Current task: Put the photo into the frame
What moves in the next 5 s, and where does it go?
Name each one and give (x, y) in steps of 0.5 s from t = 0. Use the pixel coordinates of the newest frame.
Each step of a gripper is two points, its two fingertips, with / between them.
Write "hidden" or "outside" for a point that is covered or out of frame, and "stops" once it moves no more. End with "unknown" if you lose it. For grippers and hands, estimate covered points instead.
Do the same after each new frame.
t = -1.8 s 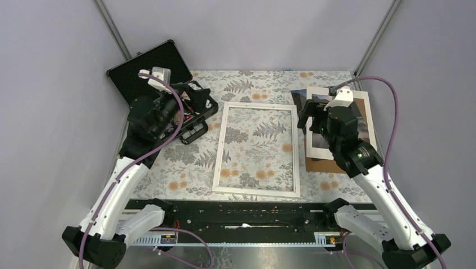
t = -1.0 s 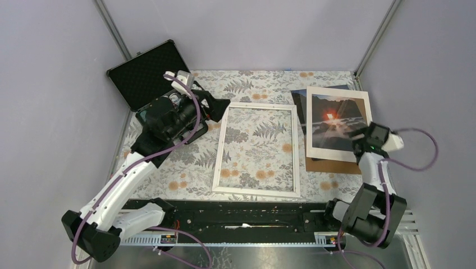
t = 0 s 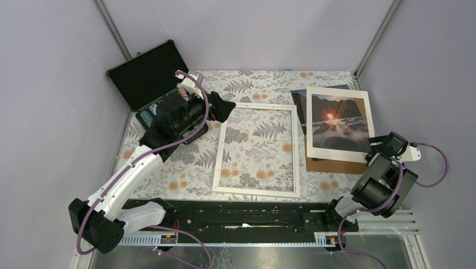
clear glazing sheet: (339, 124) (339, 124) (339, 124) (336, 122) (335, 119) (335, 118) (334, 116) stops
white mat border: (339, 125) (339, 125) (339, 124) (336, 122) (335, 119) (334, 118) stops
robot's right gripper: (376, 142)/(381, 161) (378, 140)/(382, 159) (376, 137)/(380, 155) (372, 133)/(376, 150) (372, 125)/(377, 141) (370, 125)/(375, 141) (371, 122)/(376, 138) (369, 117)/(376, 133) (366, 112)/(376, 127) (364, 109)/(369, 122) (356, 113)/(358, 123)

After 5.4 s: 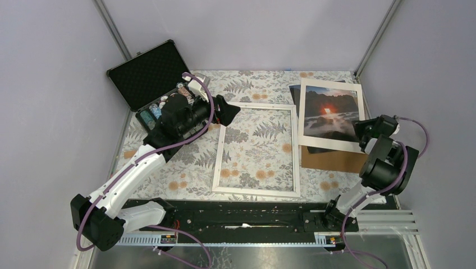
clear glazing sheet: (332, 114) (333, 102) (313, 85) (290, 98) (287, 133) (286, 137) (285, 139) (284, 139) (280, 140) (271, 142) (265, 145)
robot's left gripper: (221, 99)/(240, 107) (221, 100)/(240, 107) (213, 95)/(233, 103) (207, 93)/(227, 99) (212, 95)/(231, 100) (231, 142)/(243, 131) (251, 156)/(256, 143) (260, 147)/(260, 143) (257, 146)/(257, 146) (243, 148)/(243, 148) (236, 152)/(236, 152)
robot's right gripper: (354, 121)/(354, 121) (378, 77)/(378, 77) (334, 46)/(334, 46) (323, 67)/(323, 67) (318, 128)/(318, 128) (317, 133)/(317, 133) (317, 134)/(317, 134) (317, 135)/(317, 135) (313, 134)/(320, 149) (302, 137)/(314, 148) (297, 133)/(304, 144)

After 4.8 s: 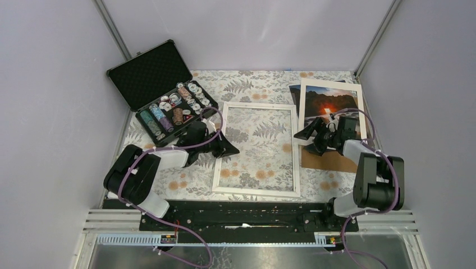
clear glazing sheet: (266, 144) (264, 146) (264, 146) (265, 146) (264, 146) (260, 147) (258, 148) stops
robot's left gripper: (239, 150)/(239, 150) (234, 154)/(234, 154) (238, 155)/(238, 155) (240, 153)/(240, 153) (240, 155)/(240, 155) (233, 156)/(237, 154) (222, 162)/(230, 159) (210, 160)/(224, 156) (206, 162)/(222, 157) (211, 162)/(217, 158) (214, 161)/(218, 159)
robot's right gripper: (295, 135)/(304, 146) (298, 133)/(302, 142) (297, 136)/(299, 144) (298, 131)/(299, 137) (292, 134)/(292, 137) (289, 140)/(289, 140) (285, 150)/(285, 150) (284, 152)/(284, 152) stops

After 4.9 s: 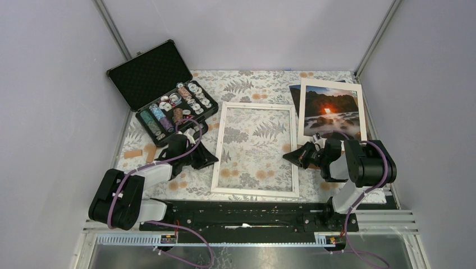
robot's left gripper: (214, 161)/(218, 159) (215, 162)/(218, 160) (215, 162)/(218, 160) (215, 162)/(218, 160) (212, 163)/(218, 160) (208, 151)/(218, 147) (206, 114)/(220, 114) (203, 119)/(218, 119) (203, 120)/(218, 122) (203, 123)/(219, 124) (207, 124)/(222, 126)
robot's right gripper: (283, 155)/(283, 155) (283, 155)/(283, 155) (282, 150)/(282, 150) (281, 151)/(281, 151) (283, 144)/(291, 149) (292, 144)/(304, 149) (280, 145)/(292, 149) (275, 136)/(288, 140) (282, 122)/(298, 127) (339, 127)/(346, 143) (370, 134)/(375, 152)

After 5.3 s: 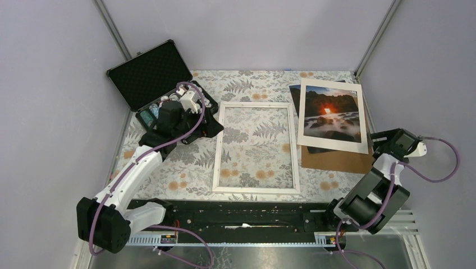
white mat border: (332, 116) (332, 116) (332, 116) (332, 116) (331, 115) (329, 113) (329, 113) (326, 109) (323, 103) (320, 97) (325, 100)
robot's right gripper: (375, 136)/(380, 155) (369, 138)/(374, 155) (362, 134)/(365, 149) (364, 138)/(369, 154) (365, 137)/(370, 153) (359, 129)/(363, 143) (364, 133)/(370, 149) (361, 130)/(365, 145) (357, 122)/(358, 135) (354, 118)/(350, 131) (358, 115)/(350, 126)

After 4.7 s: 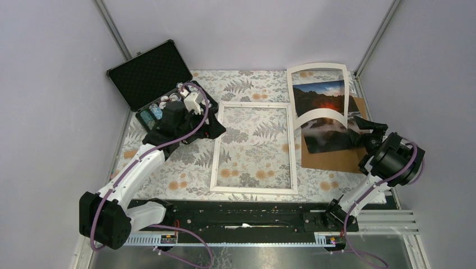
white mat border: (319, 95) (329, 104) (333, 108) (333, 108) (331, 114) stops
robot's right gripper: (356, 116)/(350, 128) (358, 116)/(350, 127) (345, 108)/(348, 121) (312, 116)/(325, 125) (304, 129)/(316, 138) (358, 116)/(367, 132) (374, 129)/(381, 147) (374, 130)/(381, 148) (373, 128)/(379, 146) (371, 133)/(376, 151) (371, 129)/(374, 145)

